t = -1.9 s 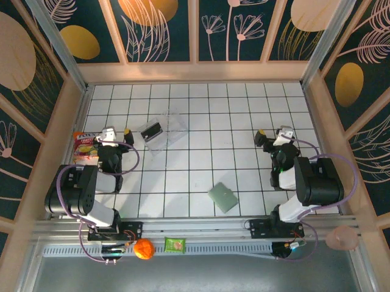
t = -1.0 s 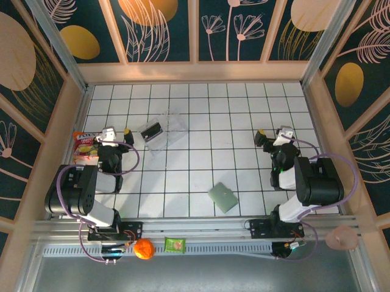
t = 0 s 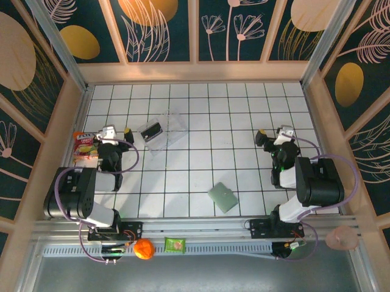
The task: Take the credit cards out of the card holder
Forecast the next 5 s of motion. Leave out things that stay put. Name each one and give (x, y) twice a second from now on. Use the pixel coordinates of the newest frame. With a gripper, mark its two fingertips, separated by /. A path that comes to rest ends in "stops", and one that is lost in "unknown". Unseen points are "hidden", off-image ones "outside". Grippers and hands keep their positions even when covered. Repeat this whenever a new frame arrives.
clear acrylic organizer: (163, 132) (163, 132) (163, 132) (163, 132) (163, 132) (163, 132) (163, 132) (166, 131) (180, 131) (193, 133) (194, 133)
black card: (152, 131) (152, 131) (152, 131) (152, 131) (152, 131) (152, 131) (152, 131) (155, 130) (168, 128) (181, 127) (182, 127)
robot's left gripper: (100, 132)/(122, 126) (89, 129)/(107, 116) (92, 130)/(104, 114) (104, 130)/(114, 119) (118, 134)/(125, 127) (121, 132)/(127, 126) (122, 130)/(128, 125) (123, 130)/(129, 124) (124, 129)/(130, 124) (125, 130)/(131, 124) (127, 135)/(134, 128)
robot's right gripper: (264, 129)/(285, 131) (266, 108)/(286, 116) (236, 109)/(253, 116) (192, 112)/(202, 111) (180, 112)/(188, 110) (174, 115)/(182, 113) (174, 115)/(182, 113) (177, 115)/(182, 114) (192, 118)/(197, 118) (211, 125)/(216, 127) (212, 126)/(218, 127)

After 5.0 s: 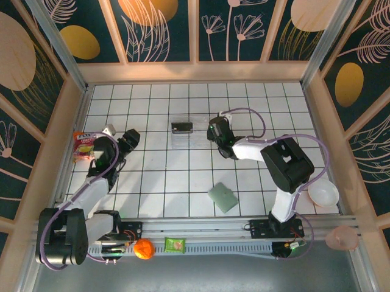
green card holder: (223, 197) (223, 197) (223, 197) (223, 197) (221, 198) (215, 197) (209, 196) (201, 179) (193, 159) (185, 139) (182, 141)
robot's left gripper: (127, 135)/(134, 128) (125, 137)/(135, 128) (128, 135)/(138, 127) (134, 138)/(142, 131) (137, 139)/(143, 133) (140, 139)/(145, 134) (147, 139)/(152, 136) (154, 139)/(158, 137) (162, 134)/(164, 137) (170, 138)/(172, 141) (172, 139)/(173, 142)
robot's right gripper: (212, 126)/(218, 127) (207, 121)/(221, 123) (210, 146)/(225, 146) (217, 184)/(232, 185) (219, 194)/(233, 195) (211, 198)/(223, 198) (214, 199)/(218, 200) (210, 182)/(211, 182) (203, 142)/(203, 142) (194, 144)/(194, 144) (190, 147)/(190, 147)

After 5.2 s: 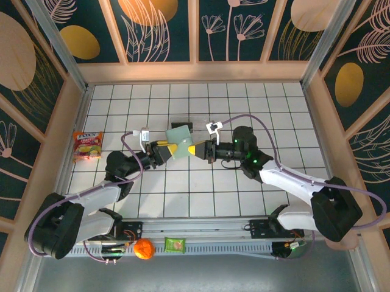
green card holder: (180, 142) (180, 139) (179, 137) (179, 136) (179, 138) (179, 139) (186, 152) (193, 166) (194, 170) (194, 169) (199, 171)
robot's left gripper: (174, 139)/(175, 142) (174, 137)/(174, 137) (172, 134)/(172, 134) (172, 135)/(172, 135) (172, 137)/(172, 137) (173, 137)/(173, 137) (184, 156)/(184, 156) (182, 170)/(187, 169) (168, 156)/(179, 154) stops
robot's right gripper: (190, 146)/(190, 146) (189, 141)/(194, 139) (181, 127)/(192, 126) (179, 132)/(190, 131) (182, 132)/(188, 131) (193, 130)/(193, 130) (205, 155)/(206, 155) (205, 165)/(205, 165) (192, 156)/(192, 156) (207, 165)/(207, 165) (202, 160)/(202, 160)

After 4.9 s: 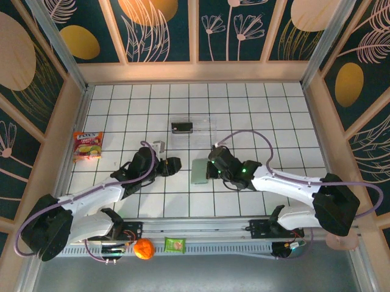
green card holder: (200, 171) (191, 172) (192, 172) (193, 172) (193, 172) (193, 172) (193, 172) (193, 172) (197, 172) stops
robot's left gripper: (168, 158)/(179, 157) (165, 155)/(176, 154) (171, 161)/(177, 160) (163, 156)/(174, 154) (145, 152)/(159, 148) (147, 156)/(161, 152) (149, 157)/(162, 153) (163, 161)/(170, 160) (177, 171)/(179, 170) (184, 171)/(184, 171) (186, 171)/(186, 171)
robot's right gripper: (208, 165)/(208, 165) (194, 163)/(194, 163) (221, 171)/(221, 171) (209, 158)/(221, 157) (179, 167)/(192, 162) (176, 173)/(192, 166) (179, 174)/(191, 168) (183, 173)/(193, 169) (187, 173)/(196, 170) (189, 173)/(197, 170) (190, 172)/(201, 169)

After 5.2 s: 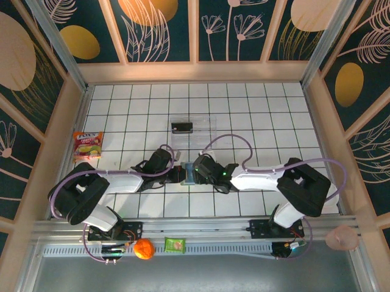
robot's left gripper: (186, 171)/(186, 171) (186, 170)/(186, 170) (185, 170)/(185, 170) (185, 171)/(185, 171) (185, 171)/(185, 171) (185, 170)/(185, 170) (179, 155)/(188, 156) (177, 158)/(186, 159) (180, 162)/(187, 163) (182, 164)/(186, 165) (183, 164)/(186, 164)
robot's right gripper: (196, 171)/(208, 168) (210, 166)/(223, 165) (195, 163)/(198, 162) (207, 171)/(210, 171) (195, 162)/(195, 162) (202, 168)/(202, 168) (195, 162)/(201, 161) (193, 163)/(198, 163) (194, 164)/(199, 165) stops

